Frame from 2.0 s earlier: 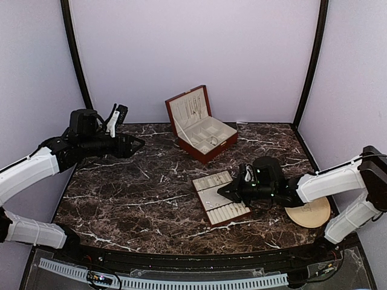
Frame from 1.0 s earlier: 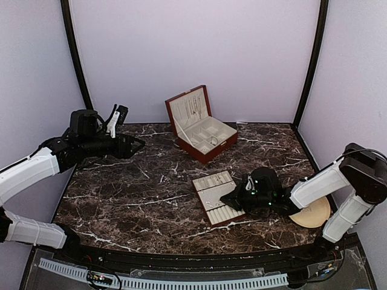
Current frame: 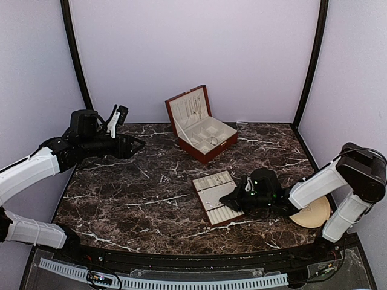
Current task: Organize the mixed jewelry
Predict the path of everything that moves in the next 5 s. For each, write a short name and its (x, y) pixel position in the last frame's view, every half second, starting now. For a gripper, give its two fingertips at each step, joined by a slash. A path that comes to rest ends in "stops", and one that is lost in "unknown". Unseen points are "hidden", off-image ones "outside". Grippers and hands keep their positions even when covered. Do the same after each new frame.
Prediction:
cream jewelry tray with brown rim: (221, 198) (221, 198) (222, 198) (224, 198) (227, 199) (229, 199) stops
small pearl stud earring: (219, 201) (218, 201) (221, 201) (224, 201) (228, 202) (232, 202) (235, 201) hidden hidden hidden hidden
robot's right gripper: (221, 200)/(221, 200) (220, 200)/(220, 200) (223, 200)/(223, 200) (226, 200)/(227, 200) (230, 201)/(231, 201) (234, 200)/(235, 201) (237, 199)/(238, 200) (238, 199)/(241, 201) (231, 191)/(237, 192) (234, 202)/(239, 201) (236, 202)/(237, 202)

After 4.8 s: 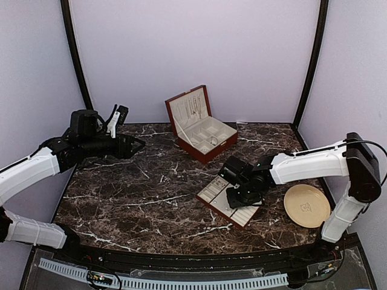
small pearl stud earring: hidden hidden (235, 205) (235, 198) (233, 181) (232, 169) (232, 167) (232, 168) (232, 170) (231, 171) (224, 172)
robot's left gripper: (134, 140)/(145, 144) (134, 140)/(145, 144) (134, 140)/(145, 144) (136, 140)/(146, 144) (167, 152)/(174, 163) (220, 170)/(226, 183) (229, 169)/(233, 178) (231, 170)/(234, 177) (233, 172)/(234, 175) (232, 175)/(232, 175) (223, 175)/(223, 176)
robot's right gripper: (235, 203)/(238, 202) (235, 199)/(236, 199) (237, 204)/(237, 205) (237, 197)/(237, 197) (235, 183)/(235, 183) (234, 168)/(234, 168) (234, 168)/(234, 168) (234, 169)/(234, 169) (234, 171)/(234, 171) (234, 171)/(233, 173) (235, 172)/(238, 183)

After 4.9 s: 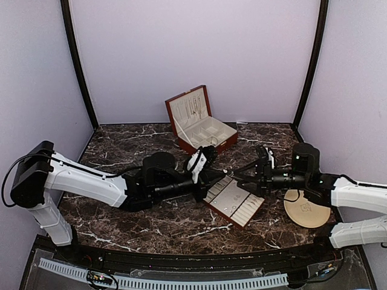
small pearl stud earring: (225, 171) (217, 184) (217, 189) (217, 192) (217, 194) (217, 195) (216, 193) (224, 188) (240, 190) (241, 195) hidden
robot's left gripper: (224, 174)/(224, 175) (215, 185)/(215, 186) (214, 190)/(214, 190) (215, 195)/(215, 195) (216, 196)/(216, 197) (217, 197)/(217, 197) (217, 197)/(217, 197) (211, 193)/(217, 202) (189, 172)/(197, 180) (150, 140)/(159, 145) (143, 142)/(152, 147)
robot's right gripper: (235, 173)/(238, 184) (232, 175)/(243, 179) (218, 189)/(230, 188) (218, 189)/(228, 187) (214, 193)/(221, 190) (215, 193)/(220, 191) (216, 192)/(218, 192) (224, 187)/(225, 187) (242, 189)/(244, 189) (242, 196)/(244, 196) (241, 201)/(242, 201)

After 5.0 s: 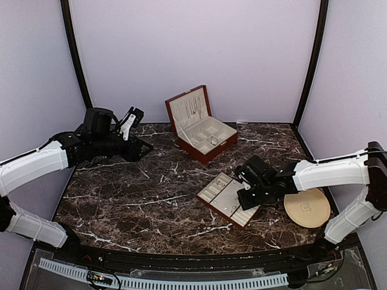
robot's right gripper: (241, 201)/(242, 201) (239, 200)/(240, 199) (238, 202)/(240, 201) (238, 202)/(240, 201) (238, 201)/(239, 201) (237, 202)/(239, 201) (234, 205)/(236, 204) (231, 208)/(238, 203) (230, 204)/(237, 199) (234, 199)/(239, 198) (235, 202)/(239, 202)

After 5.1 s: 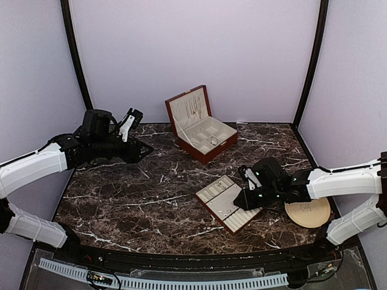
robot's left gripper: (143, 144)/(152, 149) (143, 144)/(152, 149) (143, 144)/(152, 149) (143, 144)/(152, 149) (143, 144)/(152, 150) (142, 158)/(152, 161) (154, 188)/(161, 187) (159, 192)/(164, 191) (157, 192)/(163, 192) (157, 194)/(162, 194) (158, 195)/(161, 195)
robot's right gripper: (234, 202)/(237, 202) (233, 204)/(235, 203) (233, 206)/(235, 205) (232, 206)/(234, 205) (231, 206)/(233, 205) (232, 196)/(237, 195) (238, 191)/(243, 190) stops

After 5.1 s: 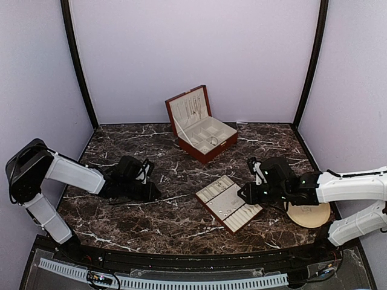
small gold jewelry piece: (156, 199) (156, 199) (158, 198) (159, 199) (160, 199) (161, 196) (161, 192) (162, 187) (176, 182) (186, 169) (190, 163)
robot's left gripper: (158, 195)/(161, 195) (155, 191)/(160, 192) (155, 195)/(160, 195) (155, 198)/(160, 198) (157, 199)/(161, 199) (158, 199)/(159, 199) (159, 193)/(159, 193) (161, 187)/(161, 187) (175, 185)/(175, 185) (185, 165)/(185, 165) (189, 163)/(189, 163)
robot's right gripper: (239, 192)/(244, 192) (239, 192)/(245, 191) (239, 193)/(245, 192) (239, 193)/(245, 192) (239, 193)/(245, 192) (239, 193)/(245, 192) (240, 191)/(246, 191) (237, 190)/(243, 189) (217, 188)/(222, 187) (195, 177)/(199, 175) (188, 168)/(193, 166)

